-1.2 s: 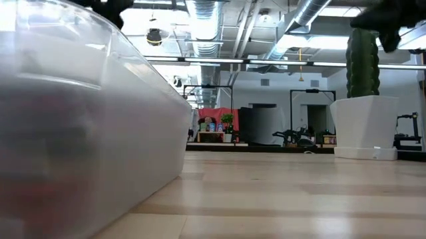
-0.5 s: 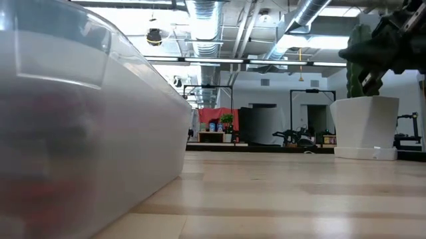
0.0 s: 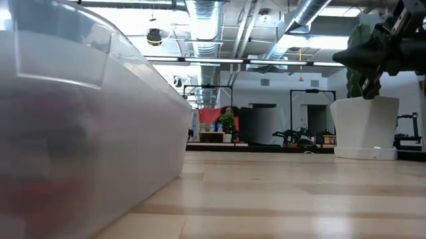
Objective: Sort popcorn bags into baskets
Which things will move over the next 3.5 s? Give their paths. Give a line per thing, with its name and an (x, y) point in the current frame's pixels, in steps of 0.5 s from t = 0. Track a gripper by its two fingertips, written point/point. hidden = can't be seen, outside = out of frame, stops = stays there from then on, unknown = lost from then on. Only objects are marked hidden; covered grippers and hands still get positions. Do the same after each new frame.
robot's left gripper: (120, 52)/(104, 31) (114, 106)/(108, 87) (117, 68)/(108, 48) stops

